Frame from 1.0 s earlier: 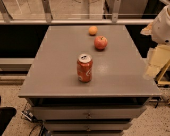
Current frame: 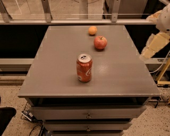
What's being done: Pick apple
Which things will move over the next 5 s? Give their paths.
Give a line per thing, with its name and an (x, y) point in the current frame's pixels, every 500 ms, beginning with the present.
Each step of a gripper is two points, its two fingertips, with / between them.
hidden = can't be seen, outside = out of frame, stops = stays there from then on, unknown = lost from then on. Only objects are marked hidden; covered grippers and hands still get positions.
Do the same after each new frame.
robot gripper: (141, 58)/(147, 19) (127, 50)/(137, 17) (113, 42)/(126, 15) (112, 43)/(125, 17) (108, 47)/(121, 25) (104, 50)/(117, 31) (101, 51)/(114, 34) (98, 50)/(110, 35) (95, 46)/(103, 36) (95, 45)/(101, 36) (94, 45)/(100, 36)

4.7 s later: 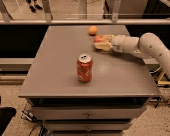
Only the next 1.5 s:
red apple: (100, 41) (100, 41) (99, 39) (98, 31)
robot gripper: (95, 45)/(101, 36) (94, 45)/(100, 36) (93, 42)/(100, 33) (92, 35)/(99, 25)

